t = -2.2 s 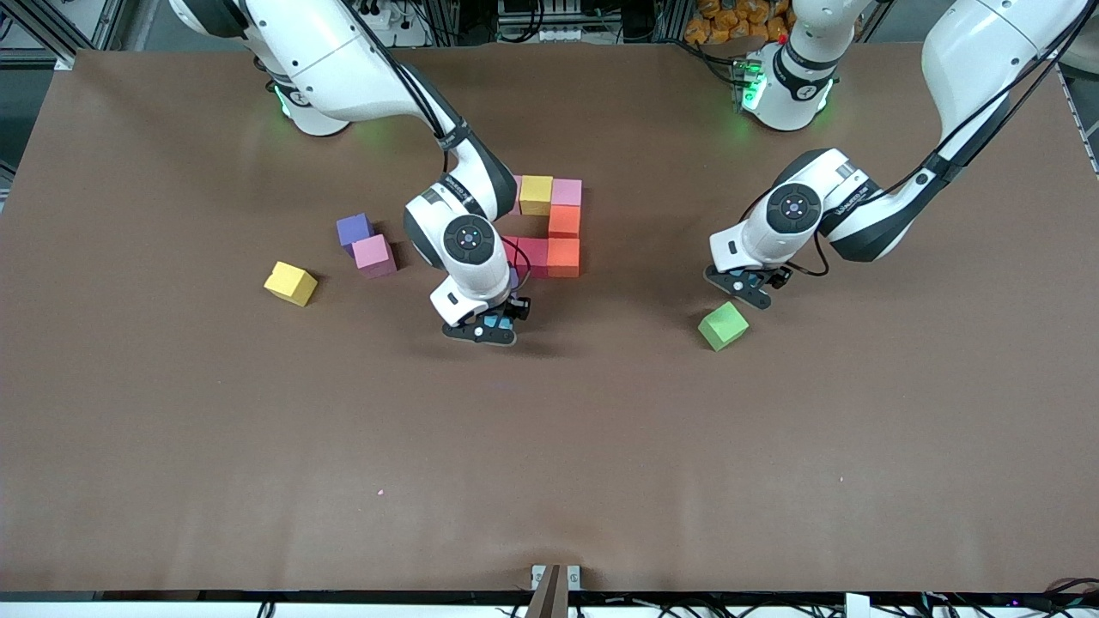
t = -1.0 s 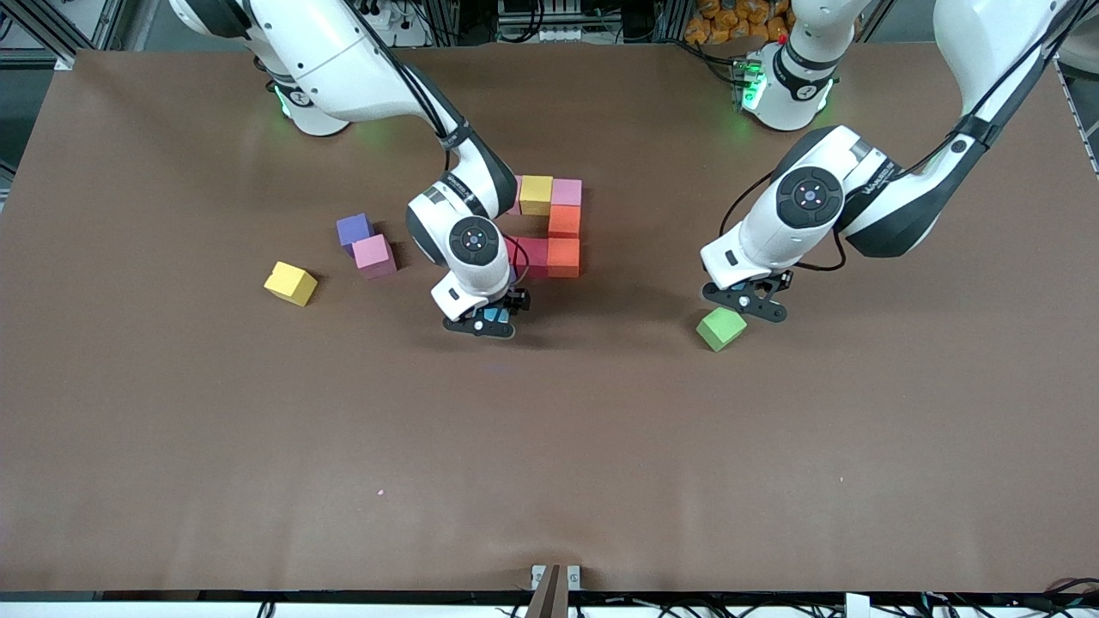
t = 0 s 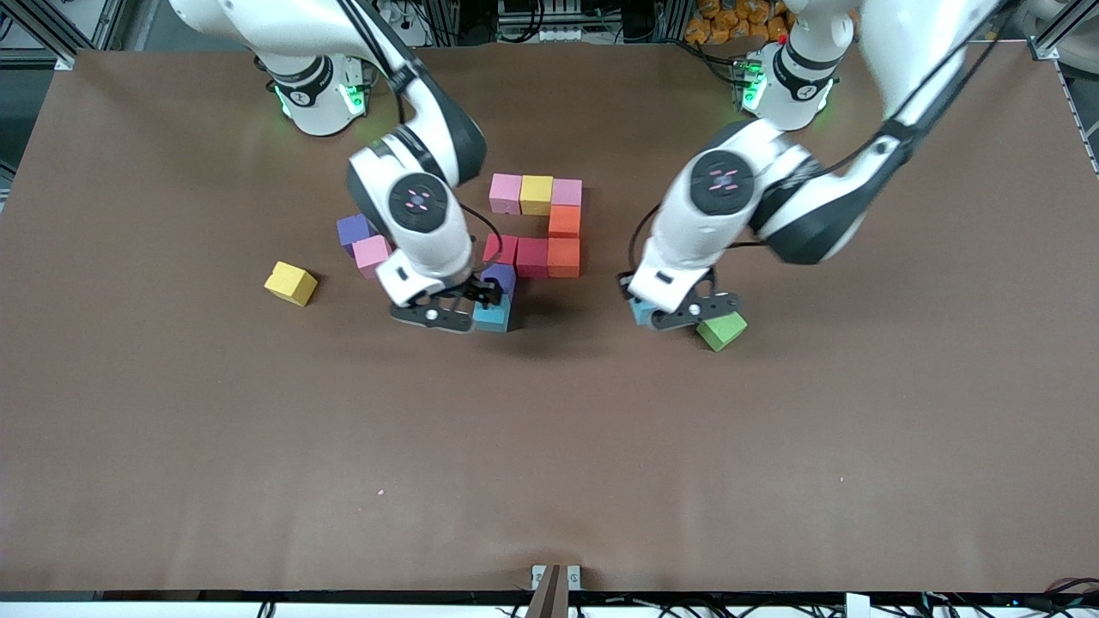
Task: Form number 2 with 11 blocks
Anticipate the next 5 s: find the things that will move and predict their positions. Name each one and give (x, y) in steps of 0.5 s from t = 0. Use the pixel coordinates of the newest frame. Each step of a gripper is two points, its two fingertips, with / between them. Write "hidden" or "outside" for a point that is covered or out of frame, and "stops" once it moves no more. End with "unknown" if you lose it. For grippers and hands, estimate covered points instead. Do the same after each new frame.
teal block: (647, 309) (594, 321) (565, 321) (558, 326) (548, 323) (539, 320) (532, 316) stops
yellow block: (290, 283) (290, 283) hidden (290, 283) (292, 285) (294, 287) (294, 287) (293, 289) (291, 297) (289, 308) (285, 317)
robot's left gripper: (638, 298)/(668, 291) (581, 318)/(602, 299) (557, 328)/(565, 303) (554, 338)/(556, 312) (541, 337)/(541, 311) (536, 330)/(537, 305) (529, 327)/(530, 302) (522, 327)/(523, 302) stops
robot's right gripper: (436, 295)/(484, 304) (353, 293)/(406, 294) (294, 305)/(344, 297) (257, 304)/(303, 292) (254, 306)/(291, 278) (268, 303)/(292, 266) (272, 301)/(293, 264) (276, 304)/(295, 269) (282, 302)/(294, 280) (278, 319)/(289, 297) (274, 328)/(285, 305)

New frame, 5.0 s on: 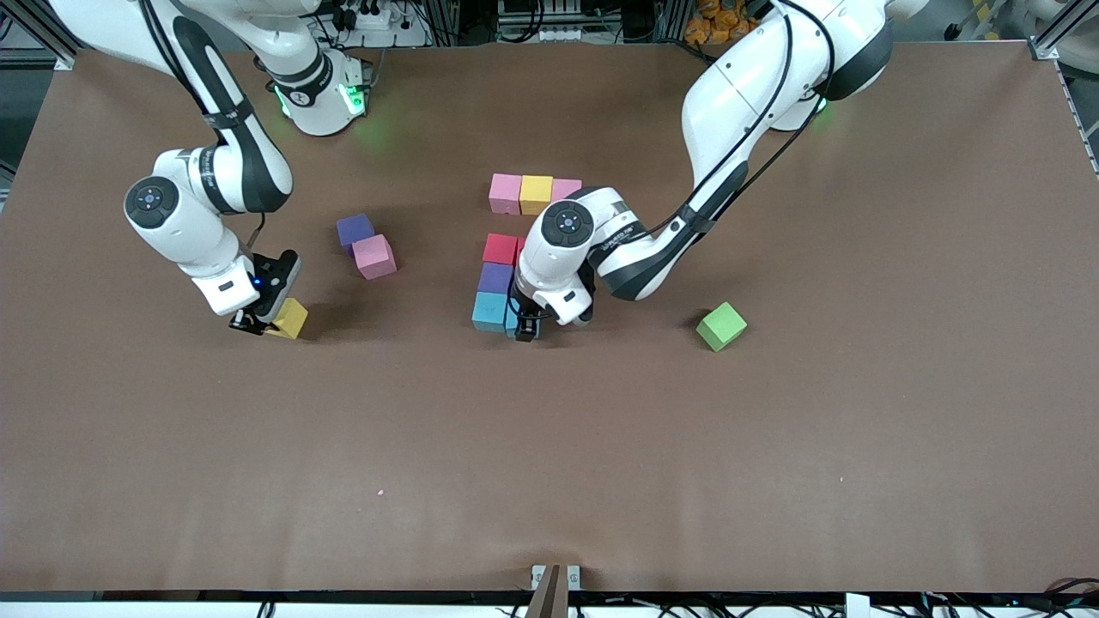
yellow block: (285, 318) (290, 321) (378, 318) (458, 314) (519, 311) (573, 314) (566, 328) (560, 326) stops
robot's left gripper: (519, 333)/(521, 300) (520, 332)/(525, 289) (543, 319)/(559, 275) (624, 344)/(655, 301) (706, 353)/(751, 317) (804, 332)/(864, 307) (849, 330)/(912, 305) (869, 327)/(927, 301) (878, 322)/(935, 294) stops
robot's right gripper: (274, 328)/(285, 305) (277, 332)/(288, 308) (358, 329)/(368, 304) (451, 324)/(456, 298) (524, 315)/(527, 289) (569, 324)/(572, 300) (563, 339)/(566, 315) (557, 337)/(560, 314) stops

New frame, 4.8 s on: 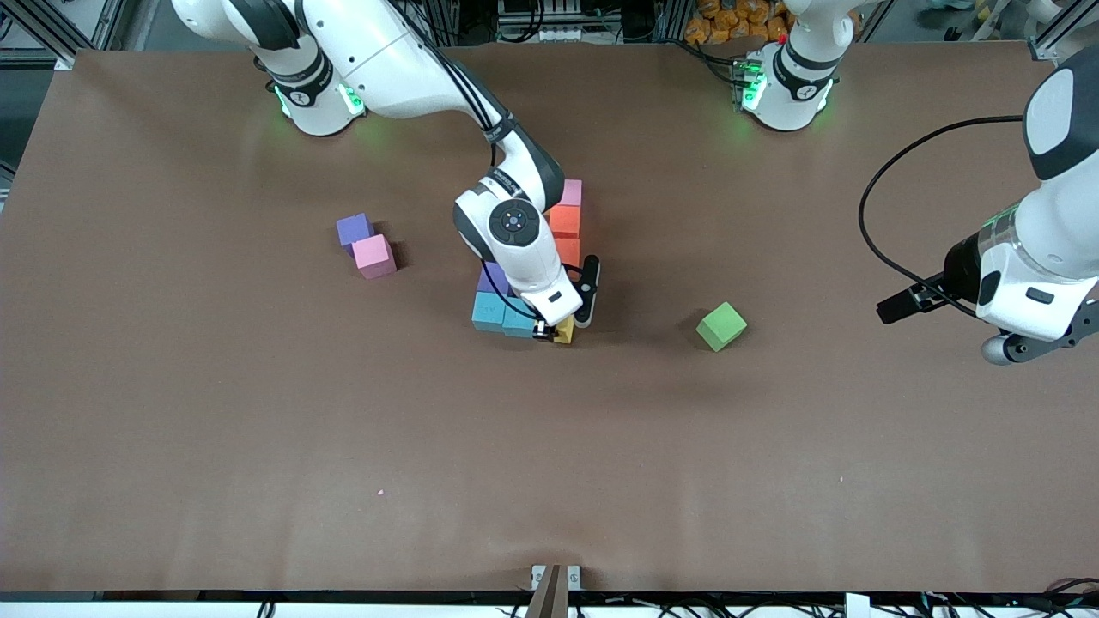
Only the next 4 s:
robot's left gripper: (884, 317)/(943, 292) (883, 316)/(942, 291) (888, 311)/(947, 286) (911, 282)/(979, 262) (949, 257)/(1023, 243) (962, 230)/(1038, 217) (952, 219)/(1029, 212) (957, 217)/(1035, 214) (948, 217)/(1026, 215)
robot's right gripper: (553, 334)/(557, 311) (550, 338)/(558, 298) (548, 321)/(557, 278) (444, 312)/(472, 265) (225, 320)/(280, 282) (93, 280)/(159, 263) (26, 244)/(98, 234) (36, 237)/(110, 232) (54, 241)/(124, 236)

